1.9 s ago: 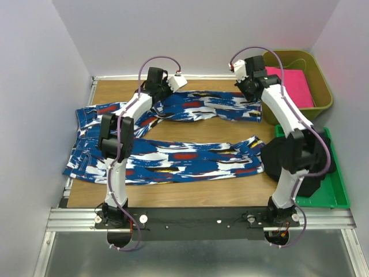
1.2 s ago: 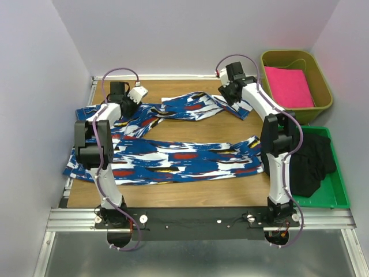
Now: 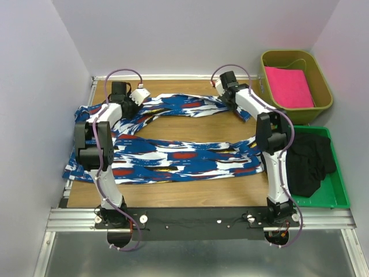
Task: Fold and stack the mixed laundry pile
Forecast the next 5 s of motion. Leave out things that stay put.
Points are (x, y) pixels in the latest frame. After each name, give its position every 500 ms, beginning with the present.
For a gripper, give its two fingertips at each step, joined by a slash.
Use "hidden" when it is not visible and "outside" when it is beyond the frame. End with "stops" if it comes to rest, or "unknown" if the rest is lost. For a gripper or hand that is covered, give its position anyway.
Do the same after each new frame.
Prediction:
robot's left gripper: (127, 110)/(133, 116) (139, 117)/(140, 120) (114, 135)/(114, 135) (113, 133)/(115, 135) (136, 104)/(137, 106) (125, 109)/(125, 109) (111, 110)/(116, 114) (131, 144)/(133, 146) (106, 147)/(106, 148) (100, 133)/(106, 140) (99, 97)/(107, 104)
robot's right gripper: (234, 108)/(234, 108) (240, 94)/(240, 94) (246, 99)/(246, 99) (238, 109)/(246, 102) (239, 107)/(245, 103) (237, 123)/(241, 119) (232, 121)/(239, 115) (240, 140)/(246, 135) (238, 148)/(243, 144) (236, 148)/(241, 143) (227, 124)/(233, 118)

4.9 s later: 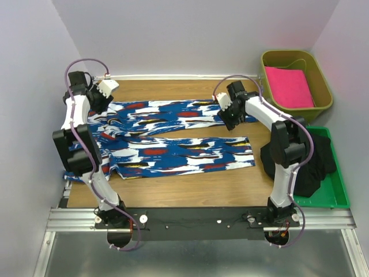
blue patterned trousers: (156, 139) (155, 139) (155, 141) (155, 144) (155, 145) (155, 144) (155, 143) (153, 140) (151, 145) (149, 157) (149, 161)
robot's left gripper: (99, 102)/(105, 109) (123, 90)/(129, 97) (121, 109)/(123, 113) (109, 102)/(115, 110) (116, 95)/(121, 103) (119, 101)/(123, 107) (122, 105)/(122, 105) (116, 95)/(116, 95) (106, 106)/(106, 106) (110, 160)/(110, 160) (103, 145)/(103, 145)
robot's right gripper: (228, 129)/(234, 124) (223, 111)/(228, 106) (216, 119)/(221, 114) (219, 116)/(227, 108) (225, 118)/(231, 111) (226, 117)/(228, 116) (227, 117)/(227, 117) (227, 107)/(227, 107) (232, 109)/(232, 109) (234, 158)/(234, 158) (237, 138)/(237, 138)

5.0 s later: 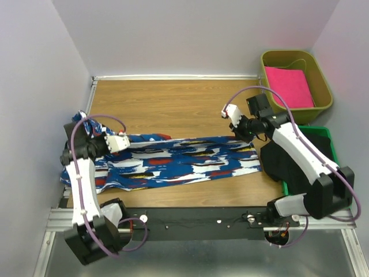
blue patterned trousers: (149, 161) (146, 163) (149, 147) (146, 152) (144, 154) (144, 154) (152, 153) (193, 149) (218, 147) stops
robot's left gripper: (103, 145)/(103, 145) (111, 169)/(111, 169) (103, 145)/(103, 145) (110, 164)/(110, 164) (116, 132)/(121, 147) (124, 133)/(130, 146) (125, 133)/(131, 146) (137, 127)/(144, 140) (126, 124)/(134, 136) (125, 120)/(132, 131) (125, 120)/(132, 132)
robot's right gripper: (237, 138)/(237, 138) (236, 163)/(236, 163) (224, 145)/(224, 145) (236, 145)/(236, 145) (238, 143)/(248, 135) (238, 143)/(253, 138) (246, 135)/(246, 135) (322, 143)/(322, 143) (304, 143)/(322, 137) (246, 145)/(253, 138) (220, 159)/(227, 149)

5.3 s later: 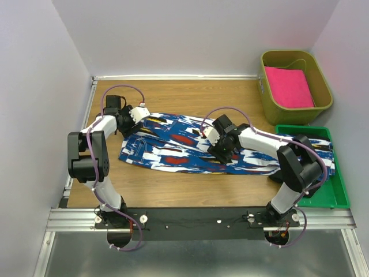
robot's left gripper: (125, 121)/(132, 132) (127, 123)/(130, 129) (127, 122)/(130, 129) (127, 122)/(130, 129) (126, 122)/(130, 129) (128, 124)/(129, 128) (127, 122)/(127, 122) (122, 114)/(122, 114) (127, 162)/(127, 164) (111, 136)/(114, 142) (118, 136)/(126, 145)
robot's right gripper: (221, 162)/(226, 154) (223, 160)/(226, 154) (225, 159)/(227, 156) (225, 154)/(227, 151) (225, 158)/(227, 155) (227, 158)/(227, 157) (229, 150)/(229, 150) (238, 138)/(238, 138) (243, 172)/(243, 172) (240, 166)/(240, 166) (239, 168)/(239, 168)

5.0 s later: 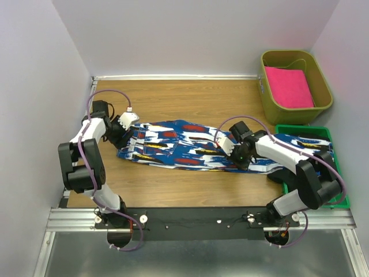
blue patterned trousers: (219, 148) (210, 145) (169, 148) (165, 148) (165, 148) (165, 148) (161, 148) stops
robot's left gripper: (118, 136)/(126, 145) (112, 141)/(112, 141) (70, 144)/(70, 144) (77, 127)/(85, 133) (133, 148)/(135, 158) (130, 158)/(130, 158) (112, 156)/(112, 156) (146, 126)/(147, 130) (136, 145)/(136, 147) (133, 143)/(134, 148) (129, 145)/(130, 151)
robot's right gripper: (239, 168)/(239, 168) (229, 167)/(232, 161) (225, 162)/(230, 154) (224, 163)/(228, 155) (227, 171)/(231, 164) (231, 169)/(232, 167) (224, 169)/(229, 161) (232, 151)/(239, 144) (250, 146)/(256, 141) (252, 151)/(258, 145) (253, 151)/(258, 146)

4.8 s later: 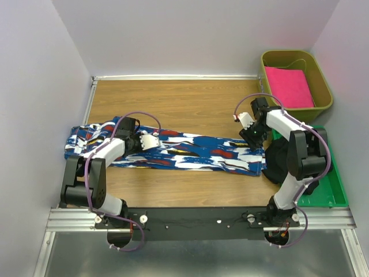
robot's left gripper: (130, 144)/(132, 150) (126, 146)/(127, 151) (117, 151)/(118, 155) stops
robot's right gripper: (252, 150)/(258, 145) (256, 145)/(257, 145) (256, 143)/(259, 141) (255, 153)/(259, 150) (257, 150)/(257, 150) (258, 147)/(258, 147) (258, 136)/(258, 136) (256, 135)/(259, 132) (256, 154)/(261, 147) (254, 166)/(257, 159) (258, 154)/(258, 154)

